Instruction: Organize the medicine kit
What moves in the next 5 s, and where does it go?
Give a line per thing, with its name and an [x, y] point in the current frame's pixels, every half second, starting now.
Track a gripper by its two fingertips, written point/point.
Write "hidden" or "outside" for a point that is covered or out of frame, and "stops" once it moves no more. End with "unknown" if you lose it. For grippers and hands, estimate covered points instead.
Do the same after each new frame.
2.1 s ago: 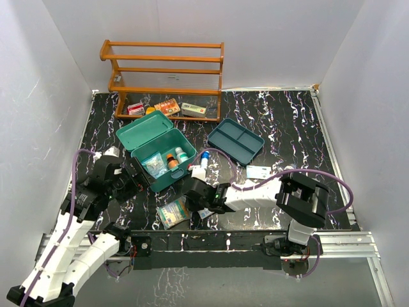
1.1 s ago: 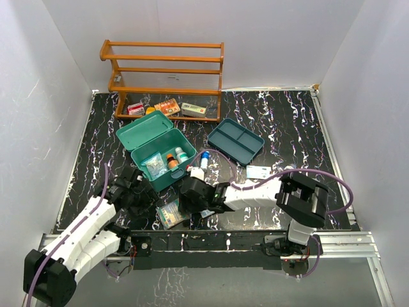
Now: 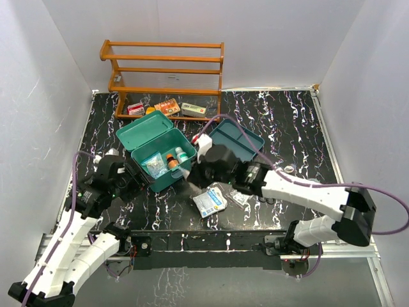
bag of colorful bandages: [191, 179] [189, 135] [184, 154] [187, 157] [185, 153] [172, 145] [157, 147] [156, 159] [157, 164] stops
robot's left gripper: [143, 190]/[155, 180] [155, 146]/[172, 159] [175, 140]/[184, 159] [183, 153]/[184, 162] [183, 157]/[183, 158] [175, 151]/[176, 152] [158, 154]/[160, 153] [160, 165]/[162, 163] [158, 169]/[160, 167] [151, 165]/[156, 162] [158, 164]/[163, 162]
robot's right gripper: [187, 179]/[187, 179] [189, 134]/[189, 134] [185, 149]/[185, 149] [189, 148]/[189, 148] [192, 143]/[192, 143] [194, 127]/[207, 120] [197, 122]/[211, 121] [194, 134]/[207, 133] [195, 137]/[208, 136] [196, 137]/[209, 137] [203, 145]/[215, 146]

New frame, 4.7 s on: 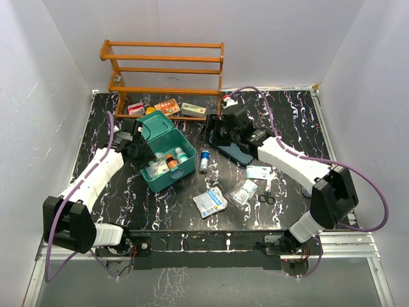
white and blue packet: [210, 202] [210, 202] [210, 202] [210, 202] [210, 202] [209, 202] [205, 197] [203, 185] [204, 165] stops
robot's left gripper: [151, 164]/[156, 161] [160, 165]/[164, 163] [155, 169]/[160, 166] [152, 148]/[161, 144] [139, 131]/[153, 129] [145, 131]/[160, 130] [157, 137]/[171, 140] [176, 145]/[186, 154] [190, 156]/[198, 170] [194, 157]/[201, 178] [202, 164]/[204, 173]
robot's right gripper: [198, 138]/[210, 139] [205, 150]/[217, 151] [208, 155]/[220, 156] [214, 163]/[227, 164] [217, 191]/[228, 190] [218, 201]/[224, 200] [216, 201]/[216, 201] [211, 185]/[211, 185] [210, 168]/[210, 168] [208, 167]/[208, 167] [207, 166]/[207, 166]

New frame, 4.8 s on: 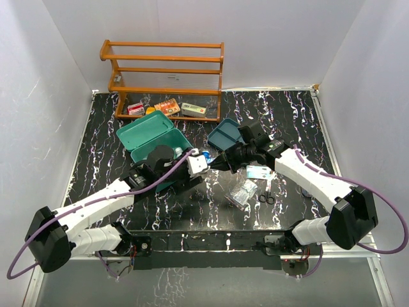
white and blue packet: [203, 164] [203, 165] [191, 154] [170, 143] [157, 157] [157, 164] [157, 165] [157, 165] [156, 168] [153, 168] [153, 167]
robot's left gripper: [200, 162]/[205, 177] [203, 168]/[204, 170] [195, 160]/[197, 162] [166, 142]/[169, 142] [161, 153]/[163, 152] [157, 160]/[159, 159] [149, 164]/[158, 159] [148, 155]/[157, 152] [158, 161]/[167, 159] [149, 164]/[158, 161] [148, 148]/[159, 145]
robot's right gripper: [208, 166]/[208, 166] [206, 162]/[209, 170] [212, 134]/[218, 147] [214, 135]/[220, 144] [213, 136]/[220, 145] [213, 137]/[221, 146] [214, 137]/[222, 145] [214, 137]/[221, 146] [215, 142]/[223, 150] [216, 142]/[224, 150] [223, 142]/[231, 150]

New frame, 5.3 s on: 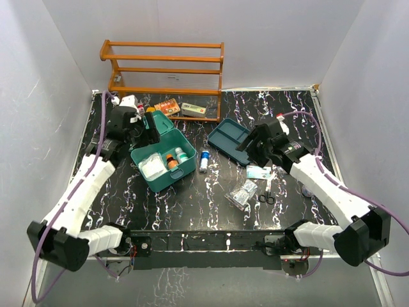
clear bag of white sachets: [242, 193] [242, 193] [241, 193] [241, 193] [235, 185] [218, 161] [202, 147] [188, 143] [174, 139] [160, 153] [157, 162]
robot's left gripper: [141, 138]/[158, 134] [138, 147]/[159, 144] [152, 149]/[170, 148] [168, 145]/[182, 145] [181, 144]/[192, 141] [189, 142]/[198, 137] [201, 151]/[206, 148] [202, 147]/[202, 146] [175, 133]/[176, 133] [158, 148]/[158, 147] [156, 158]/[156, 157]
robot's right gripper: [237, 149]/[247, 157] [251, 183]/[261, 189] [249, 189]/[256, 193] [249, 192]/[250, 192] [243, 180]/[243, 180] [224, 145]/[224, 145] [210, 149]/[210, 149] [208, 149]/[211, 149] [212, 142]/[219, 142] [212, 146]/[219, 146] [212, 148]/[219, 148]

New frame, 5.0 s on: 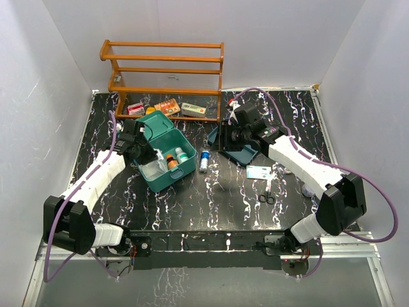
robot's left gripper: [156, 157]/[157, 157] [153, 159]/[154, 158] [142, 162]/[148, 158] [140, 156]/[149, 150] [147, 166]/[155, 161] [148, 166]/[156, 162] [142, 155]/[156, 149] [142, 144]/[157, 140] [132, 156]/[149, 151] [122, 160]/[139, 154] [121, 148]/[137, 143]
robot's right gripper: [212, 148]/[219, 148] [212, 149]/[219, 149] [212, 149]/[219, 149] [212, 149]/[219, 149] [213, 151]/[219, 150] [213, 150]/[220, 150] [220, 147]/[227, 147] [238, 151]/[247, 152] [238, 171]/[247, 173] [214, 165]/[224, 167] [205, 160]/[213, 161]

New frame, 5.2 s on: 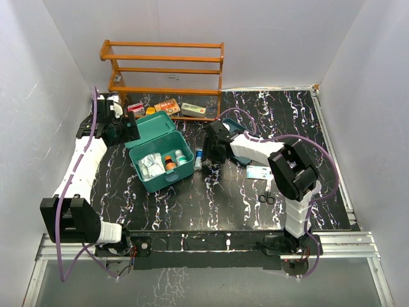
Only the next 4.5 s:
teal medicine box: [158, 151] [158, 151] [158, 151] [159, 155] [161, 160] [162, 165] stops
white and blue packet: [151, 167] [151, 167] [151, 167] [155, 170] [164, 175] [175, 178] stops
clear bag of white sachets: [151, 166] [151, 166] [151, 166] [154, 169] [164, 174] [175, 177] stops
blue and white roll: [198, 160] [199, 159] [199, 159] [207, 155] [206, 145] [198, 139] [177, 147] [168, 153] [170, 158] [171, 158]
brown bottle with orange cap: [169, 164] [169, 164] [169, 164] [172, 165] [178, 166] [185, 167] stops
white bottle with green label: [180, 158] [180, 158] [180, 158] [181, 158] [184, 158] [188, 158] [188, 161] hidden hidden hidden
robot's left gripper: [123, 140]/[139, 136] [136, 134]/[150, 133] [143, 138]/[155, 138] [144, 144]/[152, 144] [151, 157]/[159, 157] [155, 162]/[163, 161] [141, 154]/[151, 150] [136, 158]/[146, 153] [137, 157]/[147, 152] [150, 145]/[160, 142]
robot's right gripper: [203, 160]/[211, 162] [195, 157]/[203, 159] [198, 158]/[202, 159] [207, 156]/[210, 156] [211, 144]/[214, 144] [195, 140]/[199, 140] [177, 150]/[180, 151] [168, 151]/[171, 152] [167, 155]/[176, 157] [168, 134]/[179, 136]

